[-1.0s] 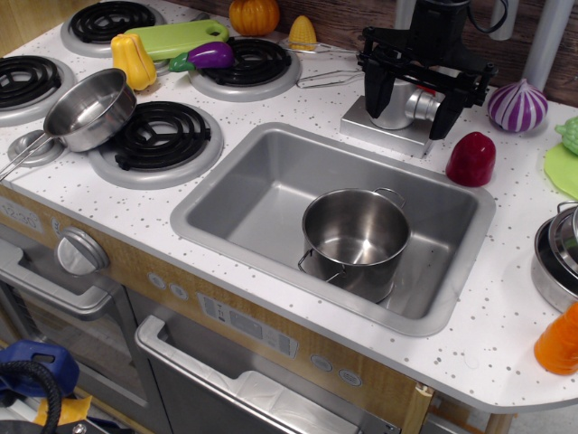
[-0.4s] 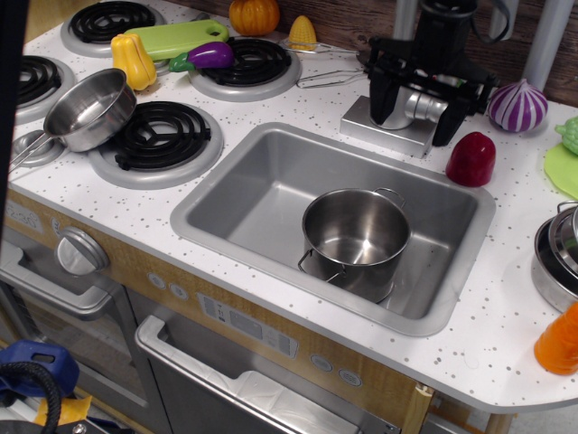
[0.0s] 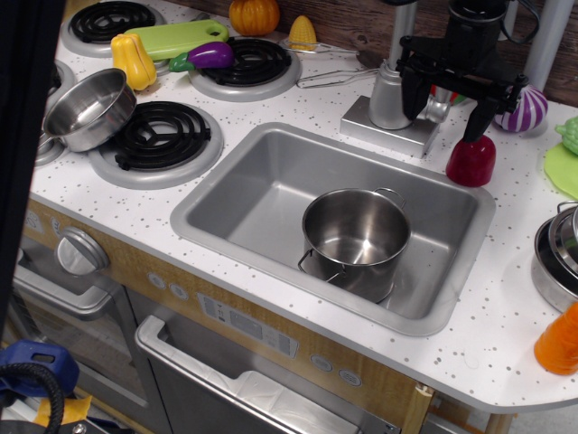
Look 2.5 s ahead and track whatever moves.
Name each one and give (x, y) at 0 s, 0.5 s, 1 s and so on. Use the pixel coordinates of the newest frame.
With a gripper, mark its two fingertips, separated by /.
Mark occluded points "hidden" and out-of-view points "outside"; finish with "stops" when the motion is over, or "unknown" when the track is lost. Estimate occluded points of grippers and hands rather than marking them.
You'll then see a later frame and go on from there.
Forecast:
dark red dome-shaped toy: (471, 160) (471, 160) (471, 160) (471, 148) (470, 136) (470, 124)
black robot gripper: (411, 119)/(471, 141) (436, 127)/(495, 149) (447, 141)/(504, 163) (447, 131)/(501, 153) (447, 121)/(499, 142) (447, 111)/(496, 132)

